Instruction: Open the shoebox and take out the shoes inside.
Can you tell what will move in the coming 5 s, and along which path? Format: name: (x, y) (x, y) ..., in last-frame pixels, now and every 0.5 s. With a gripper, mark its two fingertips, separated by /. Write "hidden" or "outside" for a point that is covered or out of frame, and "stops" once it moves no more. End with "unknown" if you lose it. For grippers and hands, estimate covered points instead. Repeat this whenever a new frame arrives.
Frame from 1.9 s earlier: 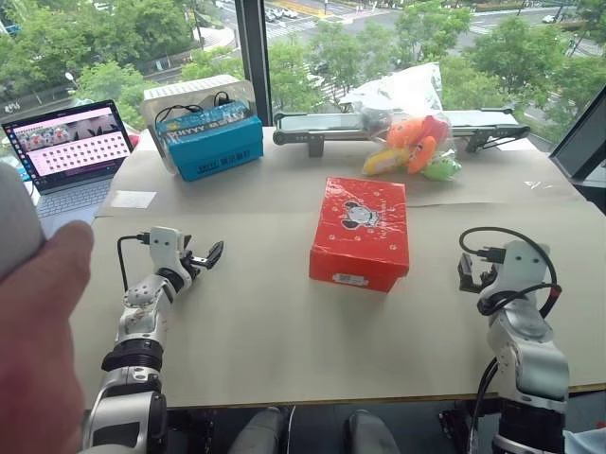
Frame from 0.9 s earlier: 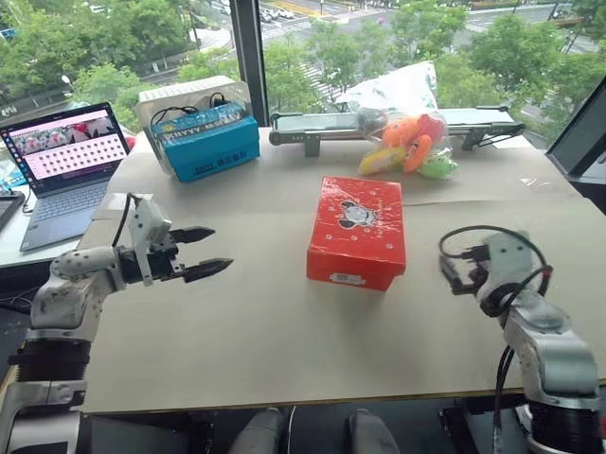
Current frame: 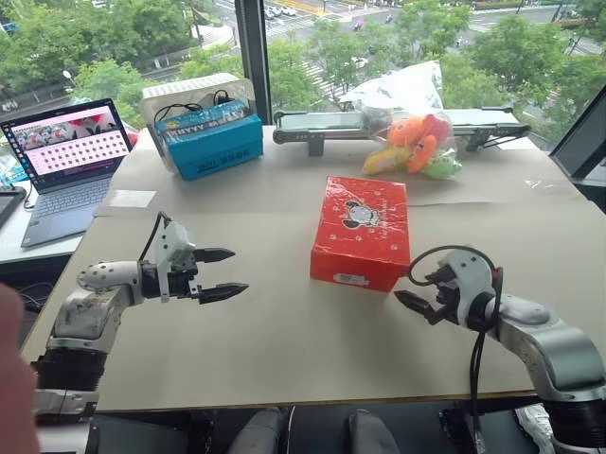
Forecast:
red shoebox: (360, 234) (360, 234) (360, 234) (353, 233) (349, 229) (324, 215) (307, 221) (303, 228) stops
left gripper: (237, 253)/(249, 286) (239, 253)/(251, 285) (241, 253)/(254, 285) (243, 254)/(256, 285) (243, 256)/(257, 287) (244, 256)/(259, 288) (244, 258)/(259, 290) (226, 243)/(243, 276) (213, 230)/(232, 264) (216, 231)/(236, 264) (220, 232)/(240, 264)
right gripper: (394, 292)/(428, 275) (419, 297)/(438, 276) (445, 301)/(449, 276) (414, 276)/(410, 252) (399, 257)/(392, 231) (338, 211)/(326, 183) (299, 192)/(283, 166) (350, 209)/(344, 188) (375, 219)/(376, 202) (358, 222)/(356, 209) (338, 226)/(340, 210)

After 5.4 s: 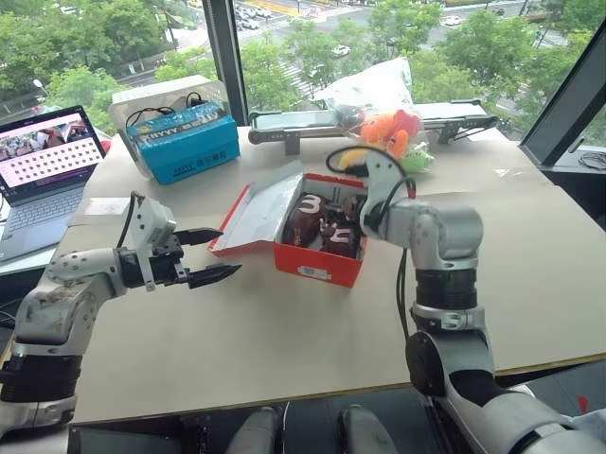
brown shoe: (342, 228) (337, 228) (336, 227) (371, 188) (415, 188) (451, 229) (463, 224) (461, 223) (459, 223) (456, 222) (453, 220)
left gripper: (223, 233)/(242, 265) (227, 232)/(246, 265) (228, 231)/(246, 264) (231, 229)/(250, 262) (238, 229)/(257, 261) (245, 230)/(263, 262) (249, 227)/(266, 260) (247, 226)/(264, 259) stops
right gripper: (323, 230)/(327, 211) (320, 235)/(326, 220) (324, 232)/(330, 221) (358, 195)/(363, 181) (405, 194)/(411, 179) (447, 231)/(459, 221) (454, 223)/(474, 218) (408, 214)/(423, 208) (362, 204)/(373, 198) (324, 206)/(331, 199) (304, 216)/(308, 209)

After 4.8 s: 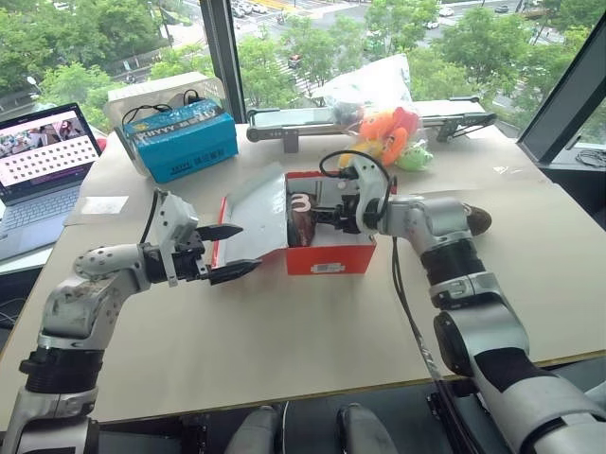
red shoebox: (295, 224) (291, 225) (280, 229) (260, 245) (242, 259) (245, 257) (264, 240) (324, 211) (367, 214) (363, 216) (355, 218)
brown shoe: (454, 220) (450, 220) (439, 220) (439, 220) (439, 220) (440, 220) (442, 220) (445, 221) (450, 221) stops
brown shoe: (302, 220) (297, 221) (284, 225) (265, 238) (248, 250) (250, 246) (264, 220) (307, 167) (349, 169) (364, 135) (426, 138)
left gripper: (243, 229)/(262, 261) (243, 230)/(262, 262) (242, 228)/(263, 260) (242, 228)/(263, 262) (242, 229)/(262, 263) (242, 229)/(262, 262) (242, 229)/(263, 262) (247, 229)/(265, 263) (252, 229)/(270, 262) stops
right gripper: (310, 217)/(312, 209) (296, 217)/(301, 209) (285, 221)/(289, 215) (260, 231)/(264, 224) (242, 240)/(246, 232) (256, 237)/(261, 229) (272, 212)/(276, 203) (313, 154)/(318, 146) (357, 155)/(362, 147) (378, 124)/(384, 114) (437, 130)/(443, 119)

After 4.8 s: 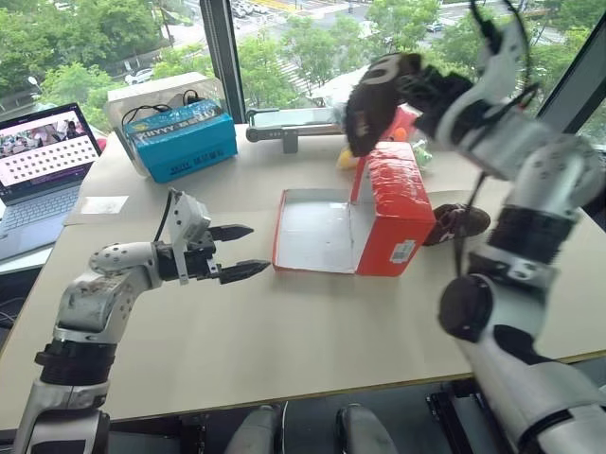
red shoebox: (356, 218) (352, 218) (352, 218) (352, 218) (352, 218) (352, 218) (363, 219) (348, 225) (333, 231) stops
brown shoe: (379, 101) (498, 193) (526, 247) (478, 245) (472, 247) (480, 245) (490, 251) stops
right gripper: (397, 92)/(402, 80) (498, 187)/(503, 176) (524, 239)/(530, 214) (468, 231)/(478, 204) (464, 232)/(483, 211) (463, 168)/(466, 158) (398, 175)/(403, 168) (401, 203)/(405, 195) (404, 230)/(406, 222) (415, 236)/(421, 227) (437, 239)/(450, 231)

